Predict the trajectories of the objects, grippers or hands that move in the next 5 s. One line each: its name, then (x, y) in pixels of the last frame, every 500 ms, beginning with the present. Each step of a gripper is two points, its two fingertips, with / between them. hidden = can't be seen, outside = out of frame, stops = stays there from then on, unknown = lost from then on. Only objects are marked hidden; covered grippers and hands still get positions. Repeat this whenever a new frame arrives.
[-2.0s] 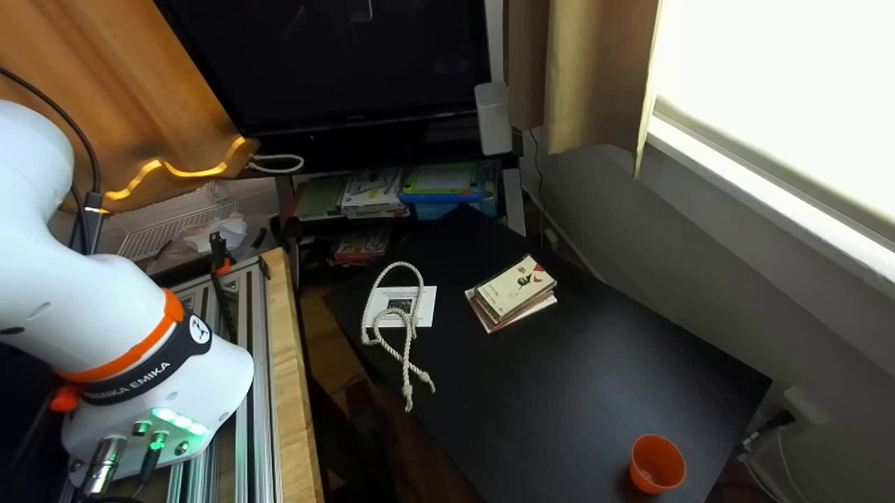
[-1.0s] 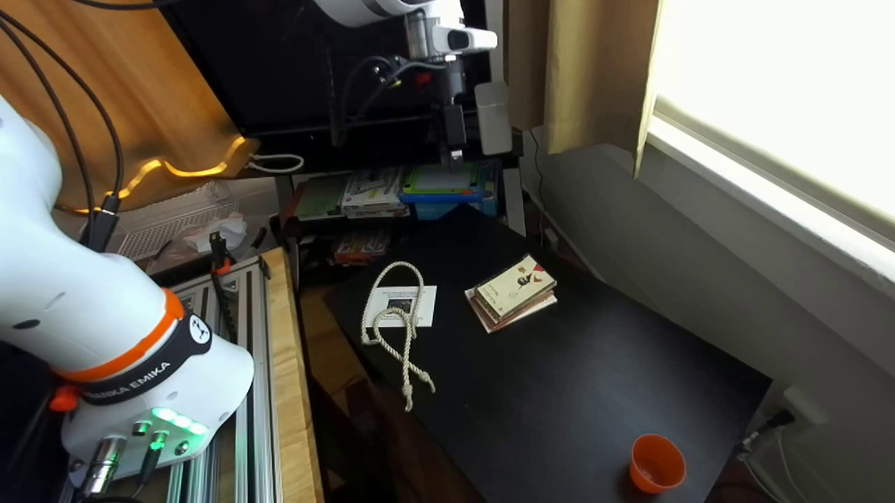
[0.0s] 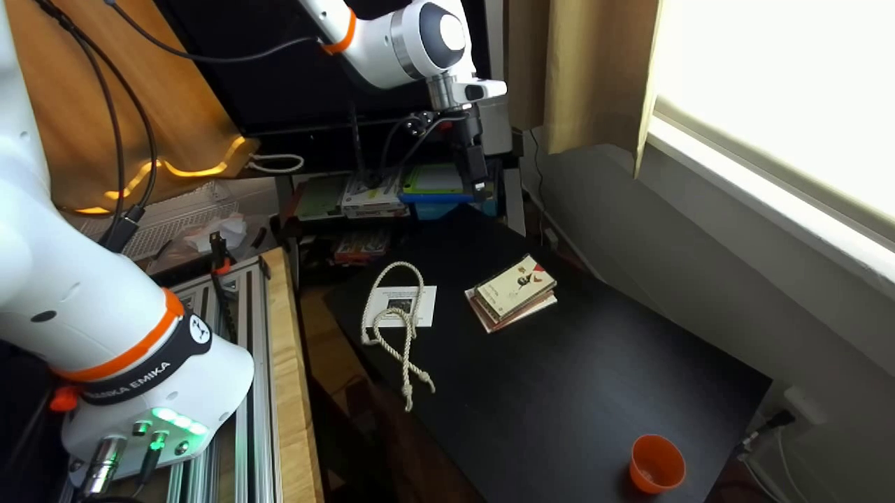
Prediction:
gripper: (483, 201)/(471, 193) (482, 221)/(468, 215) (495, 243)/(480, 237) (496, 248)/(482, 241) (498, 270)/(485, 259) (502, 284)/(489, 270) (504, 289)/(495, 281) (501, 283)/(500, 282) (506, 279)/(506, 279) (517, 267)/(516, 265) (523, 278)/(512, 269)

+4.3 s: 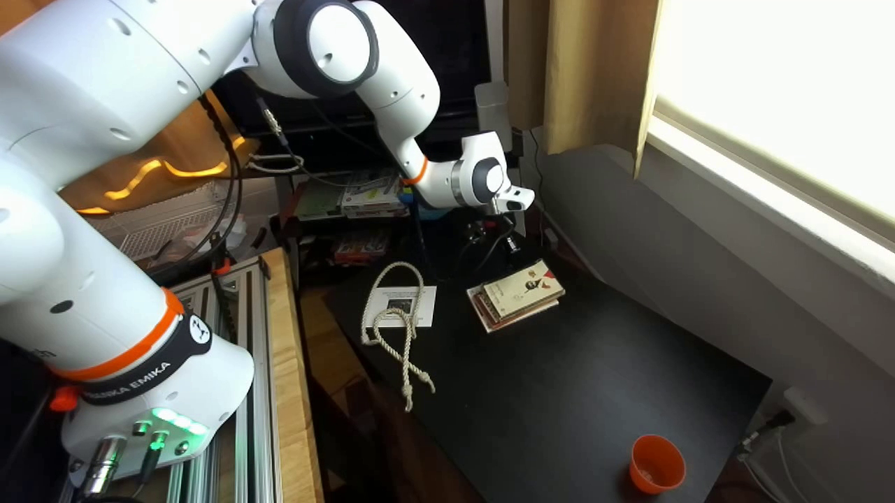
cream paperback book: (523, 289) (523, 289) (523, 289) (524, 290) (526, 293) (534, 300) (541, 305) (544, 316) (551, 328) (563, 344) (576, 360)
gripper: (513, 270)/(513, 270) (522, 271)/(515, 265) (521, 284)/(507, 270) (517, 293)/(505, 282) (511, 286)/(509, 283) (520, 285)/(519, 284) (529, 283)/(529, 283) (521, 298)/(521, 297) (530, 317)/(530, 316) (541, 336)/(540, 336) (552, 348)/(550, 344)

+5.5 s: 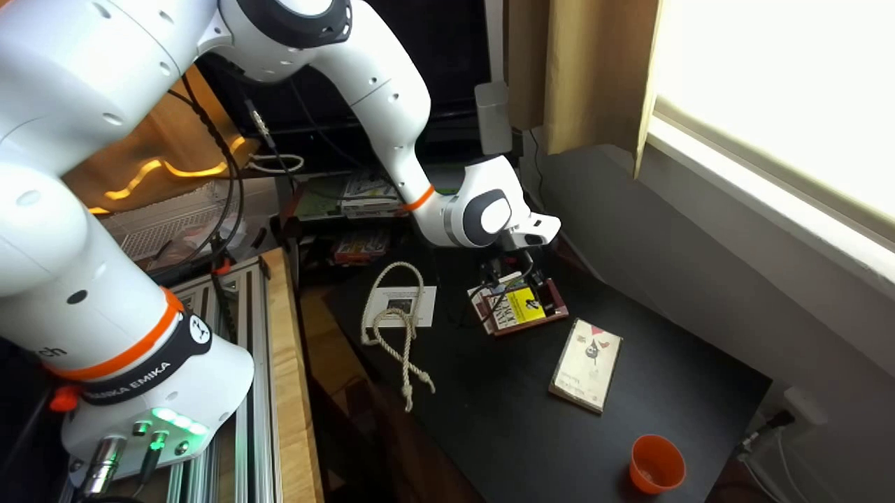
gripper: (551, 313)/(541, 299) (529, 303)/(517, 284) (507, 303)/(497, 283) (531, 300)/(523, 279) (549, 300)/(542, 278) (552, 300)/(548, 282) (555, 293)/(552, 281) (555, 283)/(555, 282) (558, 278)/(558, 277) (557, 294)/(553, 280) (557, 302)/(549, 279)

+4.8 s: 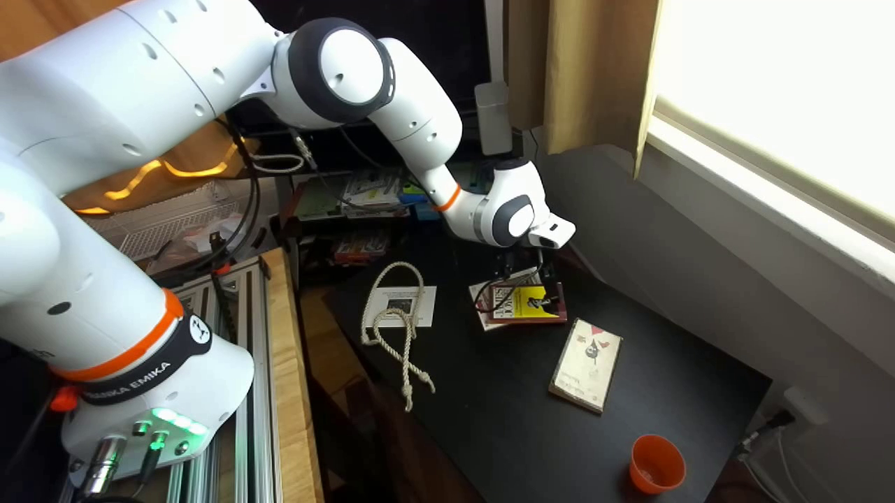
gripper: (557, 300)/(550, 279) (555, 305)/(548, 283) (556, 297)/(552, 285) (553, 291)/(553, 291) (556, 293)/(555, 288) (566, 299)/(561, 281) (566, 315)/(559, 292) (566, 323)/(560, 304) (567, 312)/(565, 305) stops

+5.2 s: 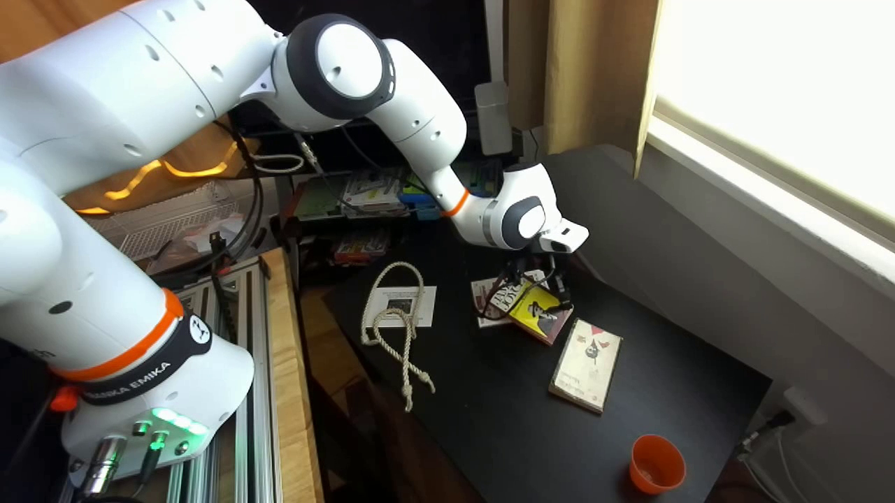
yellow and maroon book: (531, 309) (528, 306) (523, 303) (531, 303) (541, 302) (552, 301) (562, 300) (568, 312) (567, 327) (566, 339) (570, 346)
gripper: (569, 306)/(568, 302) (567, 299)/(565, 296) (562, 294)/(559, 291) (572, 287)/(569, 285) (577, 284)/(573, 283) (584, 277)/(580, 277) (587, 268)/(583, 268) (587, 276)/(582, 277) (586, 283)/(581, 284) (581, 303)/(576, 304) (590, 304)/(585, 305)

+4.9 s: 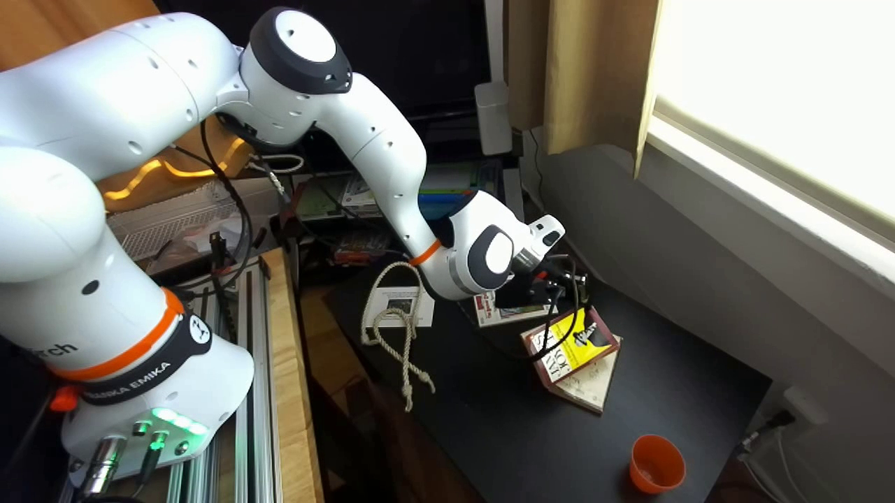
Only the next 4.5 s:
yellow and maroon book: (569, 345) (571, 349) (568, 355) (568, 355) (568, 355) (568, 355) (568, 356) (574, 361) stops
gripper: (588, 304)/(583, 305) (596, 304)/(585, 304) (603, 301)/(572, 303) (592, 319)/(559, 318) (574, 330)/(542, 324) (571, 347)/(538, 340) (570, 351)/(536, 345) (582, 359)/(544, 356) (582, 356)/(545, 353) (562, 315)/(527, 311)

